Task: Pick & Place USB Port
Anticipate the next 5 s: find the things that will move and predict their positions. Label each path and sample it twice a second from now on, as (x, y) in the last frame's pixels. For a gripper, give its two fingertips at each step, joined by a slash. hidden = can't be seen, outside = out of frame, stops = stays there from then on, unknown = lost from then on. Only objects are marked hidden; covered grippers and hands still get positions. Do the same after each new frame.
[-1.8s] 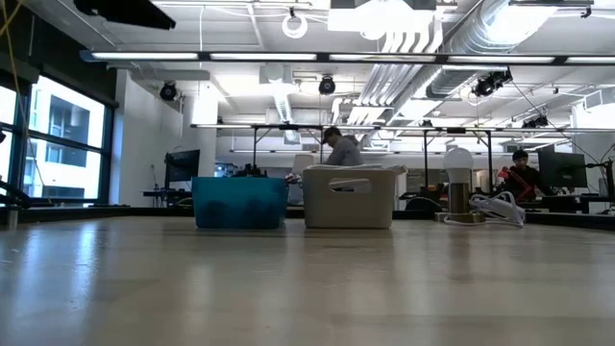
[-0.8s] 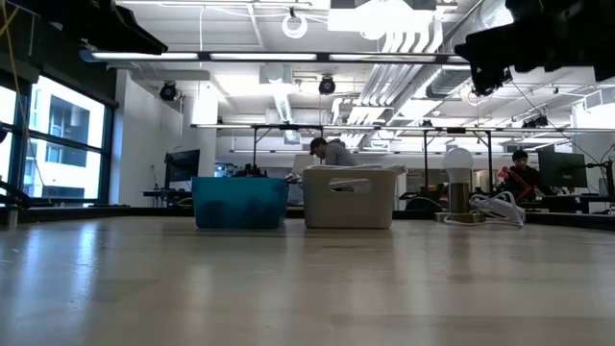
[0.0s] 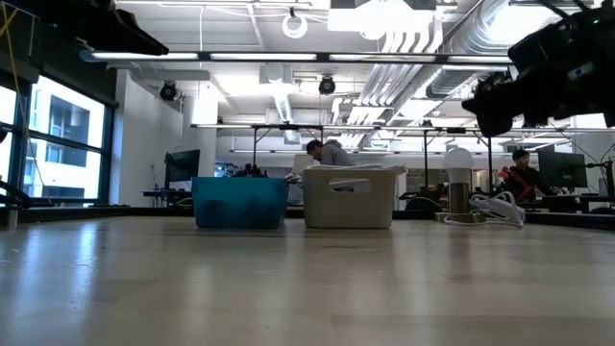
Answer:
robot's left gripper: (168, 52)/(162, 53) (167, 54)/(161, 55) (167, 54)/(161, 55) (167, 54)/(160, 53) (165, 57)/(157, 56) (160, 54)/(146, 56) (150, 15)/(133, 11) (142, 38)/(123, 32) (146, 3)/(129, 2) (149, 28)/(133, 30) (159, 56)/(144, 60)
robot's right gripper: (472, 93)/(462, 100) (480, 128)/(469, 133) (473, 118)/(467, 131) (488, 107)/(478, 121) (506, 47)/(492, 64) (512, 34)/(497, 50) stops

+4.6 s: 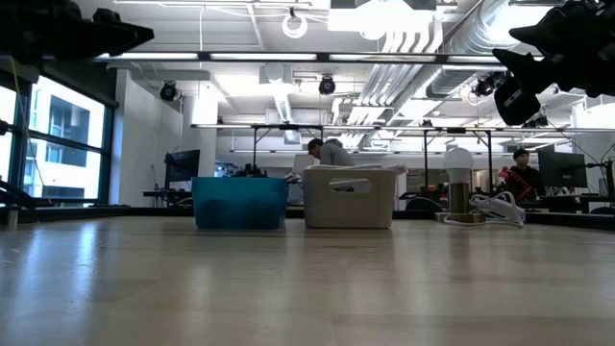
robot's left gripper: (152, 34)/(136, 36) (161, 61)/(146, 65) (163, 80)/(149, 85) (163, 88)/(148, 94) (159, 90)/(141, 96) (152, 92)/(148, 94) stops
robot's right gripper: (512, 34)/(497, 51) (512, 34)/(497, 51) (512, 34)/(497, 51) (512, 34)/(497, 51) (512, 34)/(497, 51) (512, 34)/(497, 51) (512, 34)/(497, 51) (512, 36)/(496, 52) (472, 95)/(467, 101) (470, 101)/(468, 104) (469, 103)/(469, 103)

